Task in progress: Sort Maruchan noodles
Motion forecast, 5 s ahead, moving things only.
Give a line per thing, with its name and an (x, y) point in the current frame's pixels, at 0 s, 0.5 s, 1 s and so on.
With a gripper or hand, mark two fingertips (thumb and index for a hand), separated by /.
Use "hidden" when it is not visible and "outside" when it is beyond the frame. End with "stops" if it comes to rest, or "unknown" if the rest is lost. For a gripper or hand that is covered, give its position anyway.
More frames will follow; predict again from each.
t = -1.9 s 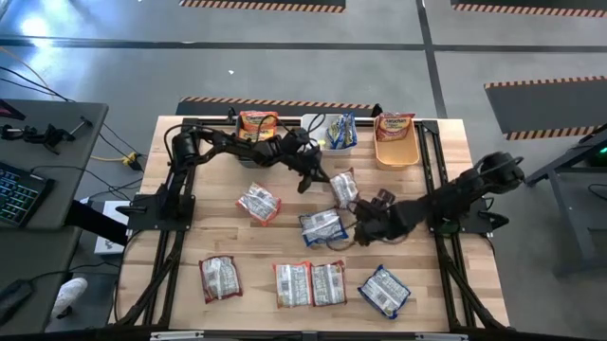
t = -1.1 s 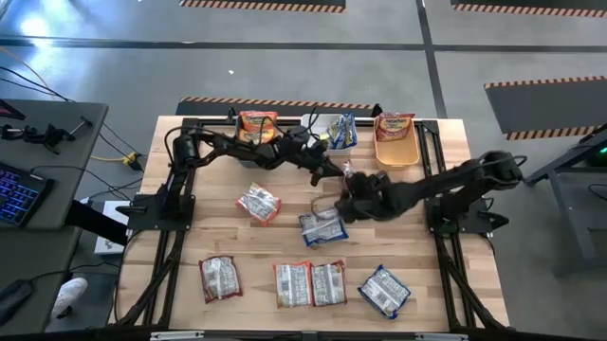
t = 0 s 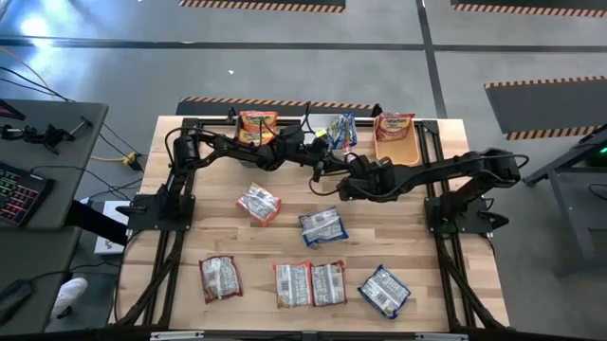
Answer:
dark red noodle packet: (348, 165) (345, 162) (347, 147) (376, 134) (390, 132) (392, 134) (393, 134) stops
hand on the right: outside outside outside outside (446, 336)/(456, 326) (446, 336)/(456, 326) (445, 332)/(454, 320) (444, 325)/(450, 311) (442, 318)/(447, 301) (442, 314)/(444, 296) outside
robot's left gripper: (349, 168)/(349, 168) (347, 167)/(347, 168) (335, 145)/(333, 149) (328, 143)/(328, 143) (314, 139)/(314, 139) stops
robot's right gripper: (352, 172)/(361, 167) (354, 172)/(359, 168) (370, 152)/(373, 148) (396, 133)/(397, 128) (401, 136)/(401, 131) (401, 139)/(402, 135) (402, 140)/(403, 136) (399, 142)/(399, 138) (398, 132)/(399, 123) (398, 120)/(399, 109) (390, 113)/(391, 112)

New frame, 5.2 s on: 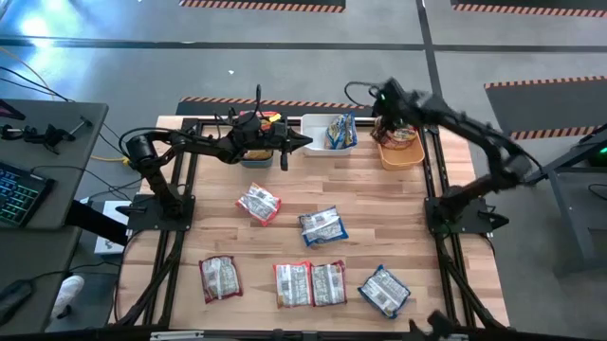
blue noodle packet: (322, 226) (322, 226) (322, 226) (322, 226) (322, 226) (326, 225) (328, 223) (328, 221) (329, 211) (331, 199) (325, 196)
robot's left gripper: (312, 140)/(312, 140) (310, 154)/(310, 154) (288, 188)/(288, 188) (278, 224)/(278, 224) (296, 236)/(297, 238) (311, 228)/(314, 238) (316, 230)/(320, 241) (316, 226)/(319, 234) (320, 226)/(320, 226) (324, 200)/(324, 200) (327, 197)/(327, 197)
robot's right gripper: (386, 121)/(386, 121) (360, 149)/(360, 149) (355, 164)/(355, 164) (354, 185)/(354, 185) (348, 199)/(348, 199) (347, 196)/(347, 196) (347, 196)/(347, 196) (346, 198)/(346, 198) (342, 206)/(342, 204) (340, 205)/(343, 192) (330, 203)/(334, 183)

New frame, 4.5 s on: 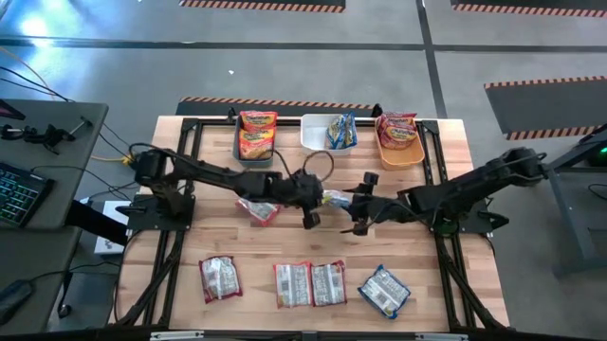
blue noodle packet: (331, 199) (325, 196) (321, 194) (319, 190) (319, 158) (327, 121) (332, 123) (336, 127) (341, 130) stops
white plastic bin: (327, 134) (327, 134) (327, 134) (327, 134) (327, 134) (327, 134) (327, 134) (330, 136) (336, 137) (340, 137) (343, 136)
blue noodle packet: (341, 132) (341, 132) (341, 132) (341, 132) (341, 132) (341, 132) (341, 132) (345, 132) (351, 133) (355, 132) (358, 132)
robot's left gripper: (324, 200)/(324, 200) (327, 197)/(327, 197) (327, 195)/(327, 195) (316, 186)/(318, 192) (291, 190)/(294, 198) (286, 195)/(288, 202) (287, 200)/(289, 206) stops
robot's right gripper: (340, 205)/(343, 192) (330, 203)/(334, 183) (329, 197)/(331, 188) (330, 195)/(330, 190) (324, 164)/(326, 159) (320, 116)/(323, 115) (327, 119)/(332, 119) (331, 126)/(336, 127) (335, 126)/(340, 126) stops

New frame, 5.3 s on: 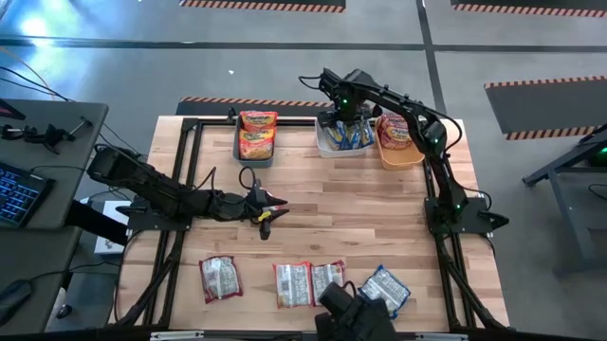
robot's left gripper: (288, 204)/(289, 211) (288, 204)/(289, 211) (282, 202)/(283, 203) (281, 190)/(281, 190) (281, 177)/(281, 177) (276, 190)/(277, 192) (276, 243)/(275, 252) (277, 258)/(276, 270) (274, 266)/(271, 280) (273, 268)/(270, 282) (279, 271)/(274, 284)
robot's right gripper: (334, 129)/(346, 127) (343, 112)/(354, 108) (337, 111)/(337, 111) (340, 130)/(340, 130) (341, 131)/(341, 131) (339, 137)/(339, 137) (338, 146)/(338, 146) (334, 156)/(334, 156) stops

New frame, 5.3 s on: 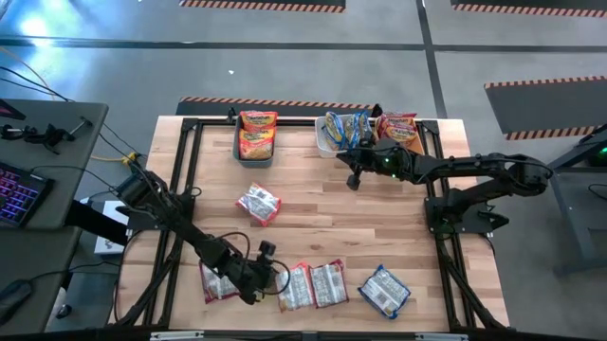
red-orange noodle packet with white label: (294, 287) (292, 280) (290, 241) (288, 202) (289, 188) (294, 207) stops
robot's left gripper: (279, 274)/(277, 278) (282, 262)/(282, 262) (282, 224)/(282, 224) (280, 170)/(280, 170) (276, 183)/(276, 183) (270, 142)/(274, 149) (252, 126)/(259, 135) (255, 125)/(262, 132) (257, 128)/(259, 130) (253, 128)/(260, 133) (255, 132)/(261, 137)
robot's right gripper: (336, 156)/(336, 156) (335, 156)/(335, 156) (332, 153)/(332, 153) (322, 144)/(323, 139) (320, 140)/(322, 133) (322, 134)/(323, 128) (328, 125)/(330, 119) stops

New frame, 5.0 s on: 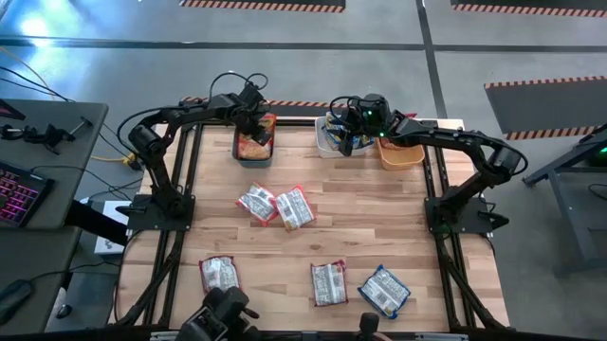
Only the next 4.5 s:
orange Maruchan noodle packet: (255, 142) (254, 139) (255, 126) (264, 124) (261, 127) (261, 126) (264, 121) stops
hand on the left: outside outside (219, 331)/(208, 317) (228, 335)/(216, 325) (220, 336)/(210, 328) (221, 336)/(210, 328) (220, 337)/(209, 331) outside outside outside
hand on the right: (362, 338)/(375, 332) (362, 338)/(375, 332) (362, 338)/(375, 332) (361, 338)/(373, 333) (354, 339)/(365, 334) outside outside (310, 335)/(324, 324) (303, 335)/(317, 325) (300, 337)/(314, 331)
robot's left gripper: (255, 132)/(261, 137) (259, 130)/(259, 130) (258, 114)/(258, 114) (266, 118)/(266, 118) (260, 112)/(260, 112) (260, 114)/(260, 114) (263, 109)/(263, 109) (265, 106)/(265, 106) (268, 107)/(268, 107) (262, 103)/(263, 104)
robot's right gripper: (327, 130)/(329, 124) (327, 130)/(329, 124) (327, 130)/(329, 124) (327, 130)/(329, 124) (321, 133)/(323, 127) (316, 139)/(316, 133) (291, 118)/(294, 109) (275, 114)/(276, 104) (271, 117)/(271, 107) (268, 113)/(268, 113)

